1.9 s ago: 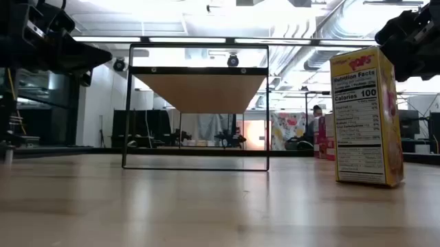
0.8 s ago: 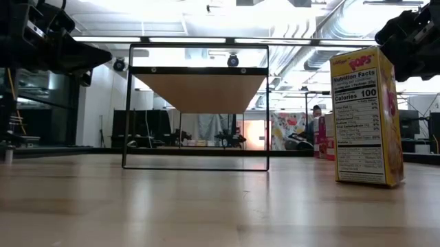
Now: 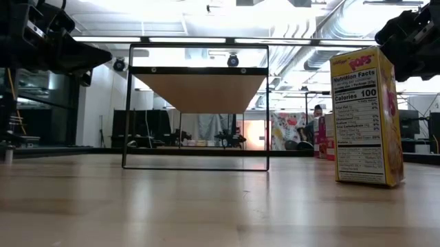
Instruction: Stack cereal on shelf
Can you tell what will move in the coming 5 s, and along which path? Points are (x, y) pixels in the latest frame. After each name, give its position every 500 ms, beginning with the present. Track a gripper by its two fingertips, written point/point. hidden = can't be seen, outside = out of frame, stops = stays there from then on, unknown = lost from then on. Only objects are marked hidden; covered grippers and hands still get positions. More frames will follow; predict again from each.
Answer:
robot's right gripper: (346, 65)/(346, 65) (346, 65)/(346, 65) (346, 65)/(346, 65) (346, 65)/(346, 65) (346, 65)/(346, 65) (346, 65)/(346, 65) (346, 65)/(346, 65) (346, 65)/(346, 65) (343, 58)/(343, 58) (351, 15)/(350, 17) (344, 60)/(353, 66)

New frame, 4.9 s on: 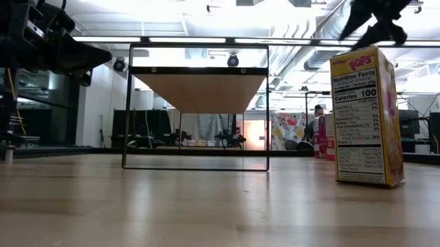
red and white cereal box: (338, 137) (338, 137) (338, 137) (338, 137) (329, 127) (288, 75) (255, 55) (246, 69) (241, 71) (237, 72) (234, 73)
robot's right gripper: (337, 47)/(347, 56) (348, 98)/(341, 97) (343, 110)/(333, 108) (344, 120)/(333, 118) (346, 119)/(341, 119) (307, 57)/(306, 59) (249, 44)/(248, 42) (247, 68)/(245, 66) (241, 67)/(238, 63) (236, 65)/(233, 60) (229, 49)/(228, 45)

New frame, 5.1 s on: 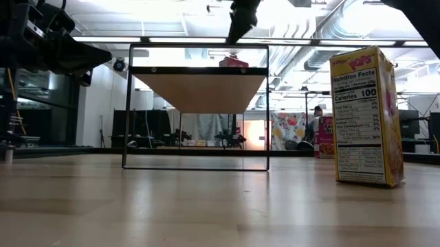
robot's left gripper: (112, 58)/(112, 58) (112, 58)/(112, 58) (112, 58)/(112, 58) (112, 58)/(112, 57) (112, 58)/(112, 58) (112, 58)/(112, 58) (112, 58)/(112, 58) (112, 54)/(112, 53) (113, 11)/outside outside outside
robot's right gripper: (230, 45)/(230, 41) (253, 57)/(253, 57) (249, 87)/(249, 87) (244, 82)/(244, 82) (240, 88)/(240, 88) (246, 87)/(246, 87) (256, 67)/(256, 67) (271, 28)/(271, 28) (280, 3)/(280, 3) (280, 6)/(280, 6) (282, 16)/(282, 16)

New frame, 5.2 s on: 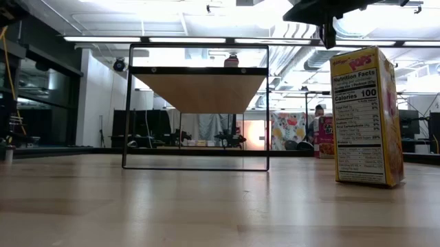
red Froot Loops cereal box: hidden hidden hidden hidden hidden hidden hidden hidden (51, 17) (115, 34) (179, 50)
robot's left gripper: outside outside outside outside outside outside outside outside (86, 18)/(78, 7) (177, 44)/(179, 41) (193, 66)/(195, 65)
robot's right gripper: (282, 18)/(282, 18) (283, 20)/(283, 20) (283, 20)/(283, 20) (283, 22)/(283, 22) (284, 23)/(284, 23) (284, 23)/(284, 23) (284, 23)/(284, 23) (284, 25)/(284, 25) stops

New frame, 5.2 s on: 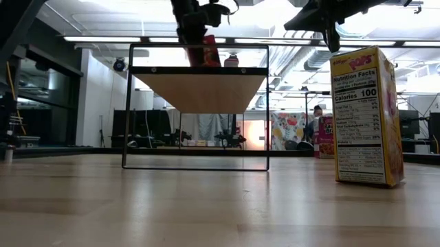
red Froot Loops cereal box: (205, 57) (205, 63) (206, 69) (206, 71) (206, 71) (207, 71) (212, 71) stops
robot's left gripper: (197, 65)/(199, 64) (196, 67)/(199, 66) (196, 40)/(201, 38) (185, 34)/(185, 33) (197, 76)/(197, 76) (195, 91)/(195, 91) (202, 84)/(202, 84) (193, 75)/(193, 75) (208, 86)/(208, 86) stops

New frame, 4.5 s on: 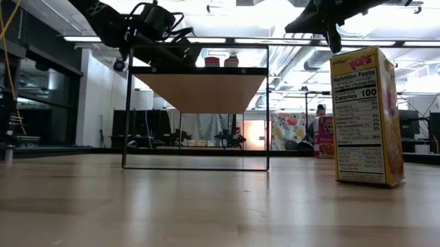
robot's left gripper: (208, 86)/(208, 86) (207, 83)/(207, 83) (191, 74)/(191, 74) (197, 87)/(197, 87) (202, 82)/(202, 82) (203, 81)/(203, 81) (175, 18)/(175, 18) (160, 7)/(160, 7) stops
robot's right gripper: (285, 30)/(285, 30) (285, 30)/(285, 30) (285, 30)/(285, 30) (285, 31)/(285, 31) (285, 31)/(285, 31) (285, 31)/(285, 31) (285, 23)/(287, 27) (294, 76)/(312, 80) (309, 77)/(333, 78) (316, 80)/(338, 85) (316, 94)/(335, 99)

